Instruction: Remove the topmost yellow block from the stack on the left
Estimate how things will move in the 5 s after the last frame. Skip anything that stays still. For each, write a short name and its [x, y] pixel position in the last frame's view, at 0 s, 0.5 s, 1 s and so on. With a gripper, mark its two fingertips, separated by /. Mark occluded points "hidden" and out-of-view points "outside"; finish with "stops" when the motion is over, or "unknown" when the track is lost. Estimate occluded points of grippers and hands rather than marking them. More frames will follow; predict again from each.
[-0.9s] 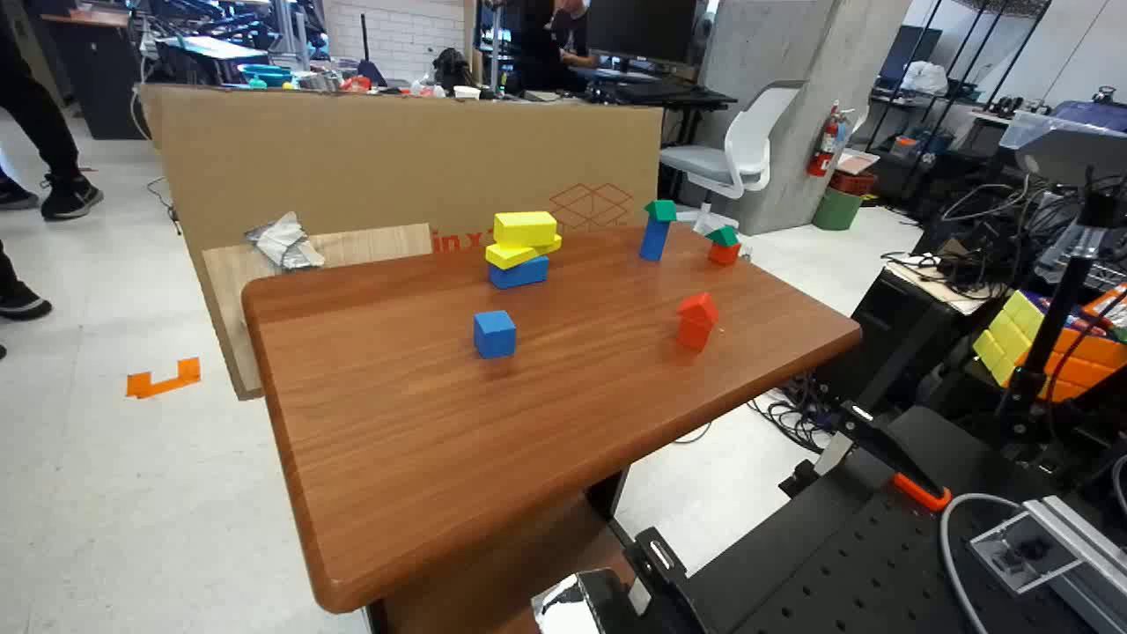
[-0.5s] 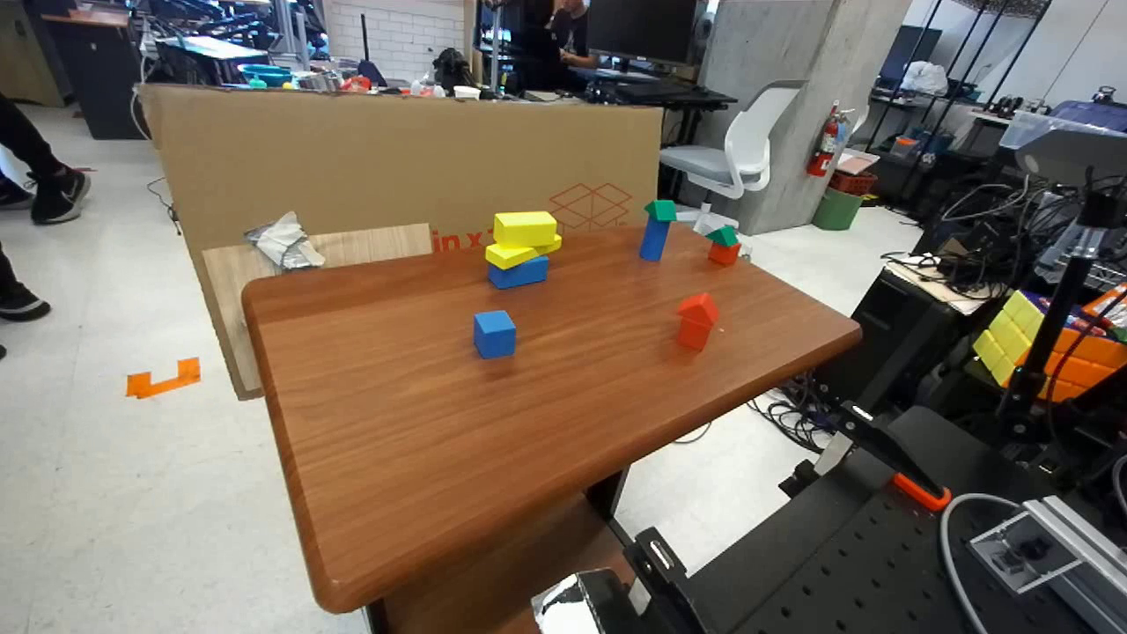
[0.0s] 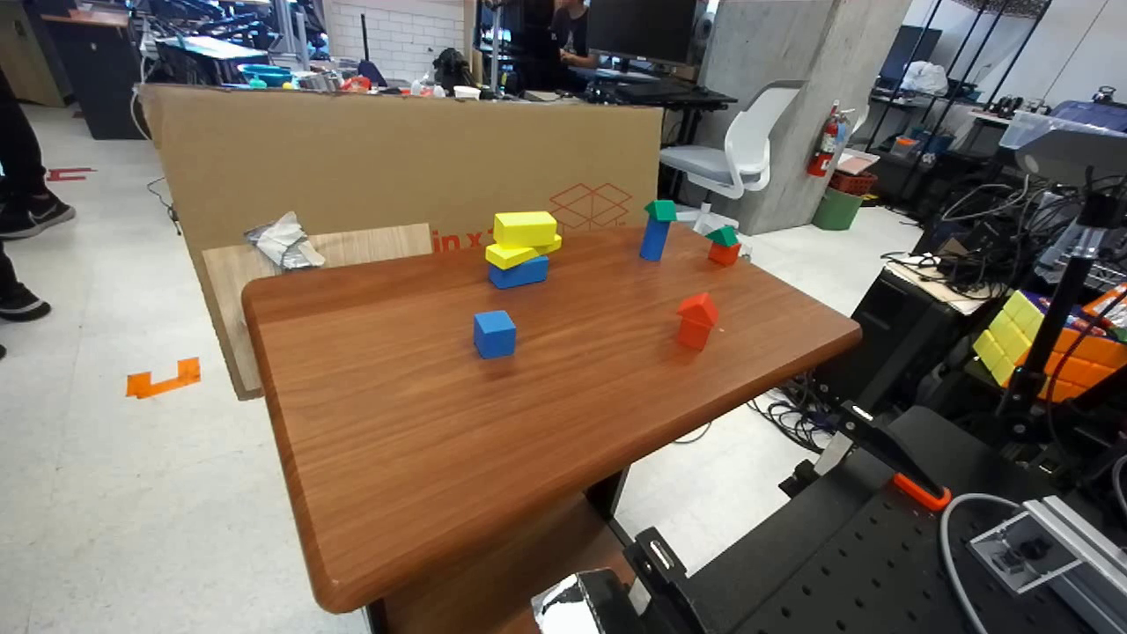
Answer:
black robot gripper: outside outside outside outside [558, 46]/[648, 65] [524, 87]/[614, 104] [511, 142]/[597, 150] [496, 177]/[581, 181] [496, 209]/[579, 209] [490, 228]/[573, 225] [504, 232]/[563, 227]

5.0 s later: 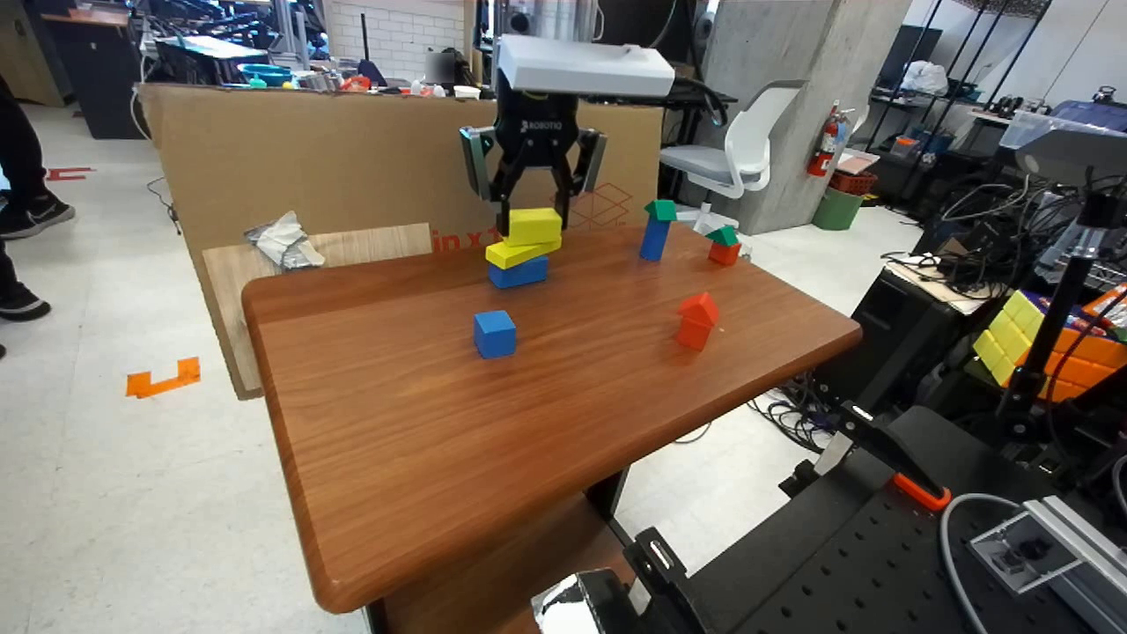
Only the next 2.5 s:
yellow rectangular block: [534, 225] [525, 230] [557, 251] [598, 293] [614, 310] [630, 327]
black robot gripper: [504, 232]/[563, 227] [495, 242]/[557, 230] [527, 263]/[589, 248] [571, 308]/[630, 288] [584, 324]/[647, 299] [596, 341]/[664, 310]

